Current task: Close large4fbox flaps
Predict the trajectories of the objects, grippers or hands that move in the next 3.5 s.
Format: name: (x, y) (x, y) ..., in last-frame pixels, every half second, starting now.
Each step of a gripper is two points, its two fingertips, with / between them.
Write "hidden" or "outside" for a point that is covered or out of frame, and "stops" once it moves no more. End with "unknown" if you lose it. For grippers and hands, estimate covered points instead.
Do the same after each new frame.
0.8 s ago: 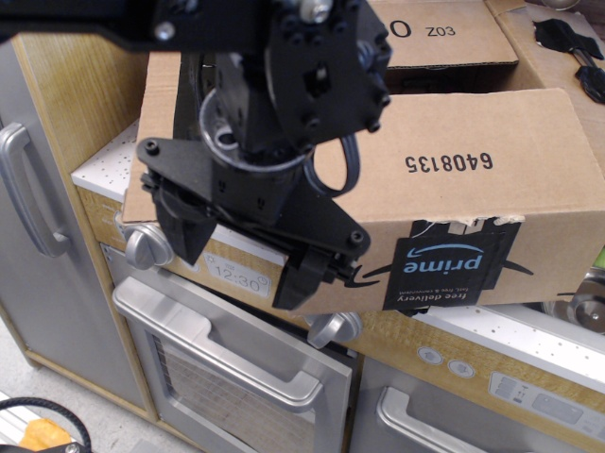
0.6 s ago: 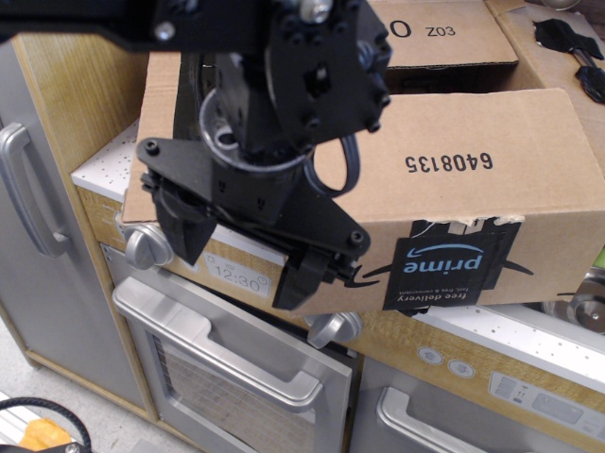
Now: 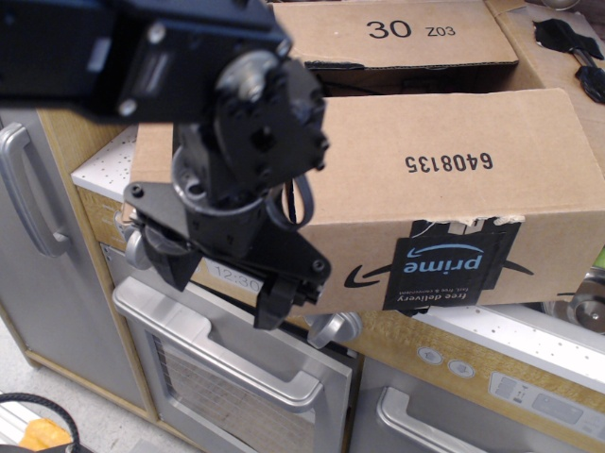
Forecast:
taped cardboard box flap: (212, 104) (212, 101) (218, 87) (232, 62) hidden (307, 74) (326, 88) (342, 99)
black robot gripper: (179, 288)/(265, 327) (153, 281)/(230, 321) (136, 250)/(207, 298) (144, 187)/(213, 247) (218, 145)/(289, 208) (289, 157)/(362, 212) (337, 191)/(413, 233) (376, 218)/(455, 249)

